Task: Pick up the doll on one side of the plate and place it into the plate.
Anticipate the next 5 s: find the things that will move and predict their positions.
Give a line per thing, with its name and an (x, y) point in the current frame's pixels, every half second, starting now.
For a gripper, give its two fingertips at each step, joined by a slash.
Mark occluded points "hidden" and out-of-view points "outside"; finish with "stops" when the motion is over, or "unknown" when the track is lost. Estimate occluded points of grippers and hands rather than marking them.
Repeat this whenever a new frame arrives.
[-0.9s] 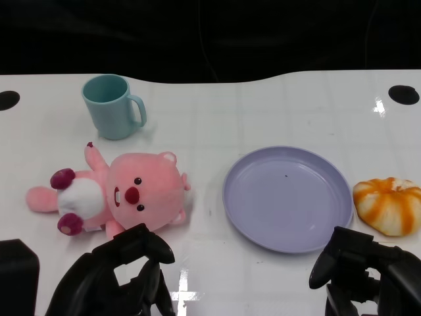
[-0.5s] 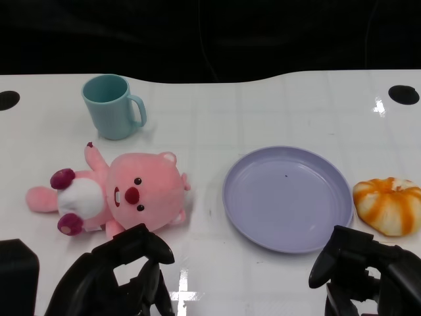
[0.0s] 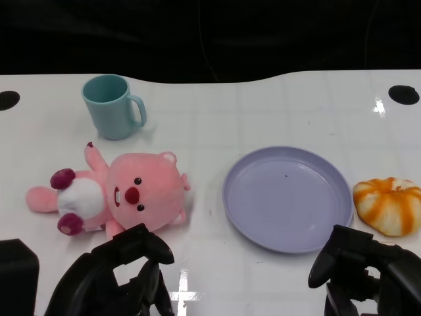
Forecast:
pink plush doll: (117, 194) (117, 194) (117, 194) (117, 194) (117, 194) (117, 194) (117, 194) (117, 190) (116, 188) (120, 191) (135, 177)
left gripper: (173, 315)/(172, 262) (170, 311)/(168, 255) (159, 262)/(159, 204) (140, 228)/(142, 160) (119, 220)/(121, 143) (109, 217)/(113, 150) (102, 215)/(109, 158) (99, 212)/(107, 168) (100, 211)/(105, 173) (106, 214)/(109, 173) (123, 202)/(118, 155)
right gripper: (335, 315)/(310, 286) (335, 315)/(310, 286) (333, 315)/(308, 284) (332, 315)/(307, 284) (332, 315)/(307, 284) (332, 315)/(306, 286) (332, 315)/(306, 289) (332, 315)/(307, 294) (335, 315)/(310, 297) stops

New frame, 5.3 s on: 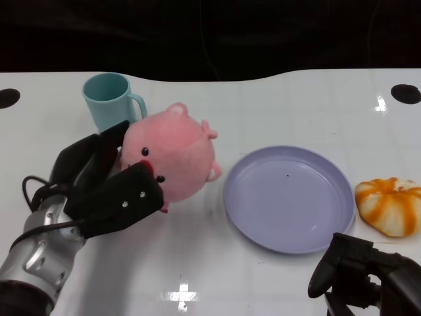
pink plush doll: (145, 165) (193, 172) (242, 178) (290, 185) (280, 188) stops
left gripper: (134, 193)/(124, 142) (178, 196)/(178, 143) (221, 198)/(232, 144) (265, 201)/(287, 144) (263, 196)/(287, 121) (259, 196)/(271, 113) (236, 222)/(237, 145) (198, 264)/(199, 200) (183, 307)/(178, 248) (173, 315)/(169, 261) (171, 315)/(169, 267)

